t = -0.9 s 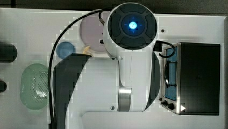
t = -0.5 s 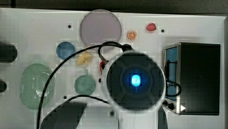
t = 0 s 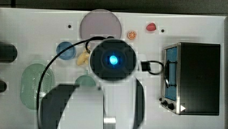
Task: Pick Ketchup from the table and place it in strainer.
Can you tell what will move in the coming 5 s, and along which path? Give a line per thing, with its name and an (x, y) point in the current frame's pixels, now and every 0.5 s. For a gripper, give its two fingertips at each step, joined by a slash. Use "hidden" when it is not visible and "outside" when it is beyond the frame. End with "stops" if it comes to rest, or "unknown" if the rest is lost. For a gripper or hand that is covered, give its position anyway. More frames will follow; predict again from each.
red ketchup bottle: hidden hidden hidden hidden (108, 74) (109, 74) hidden (73, 82) (42, 91) (40, 88) hidden
gripper: (120, 81)/(102, 67) (117, 76)/(100, 72) (115, 69)/(100, 70) (115, 69)/(100, 71) (111, 75)/(101, 76) (112, 74)/(101, 76) (105, 65)/(91, 67) (73, 72)/(59, 73) (43, 89)/(29, 88) (37, 88)/(19, 85) (47, 89)/(29, 85)

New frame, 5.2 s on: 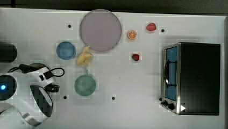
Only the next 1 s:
gripper: (53, 87)/(35, 83) (86, 77)/(69, 65) (133, 84)/(119, 64)

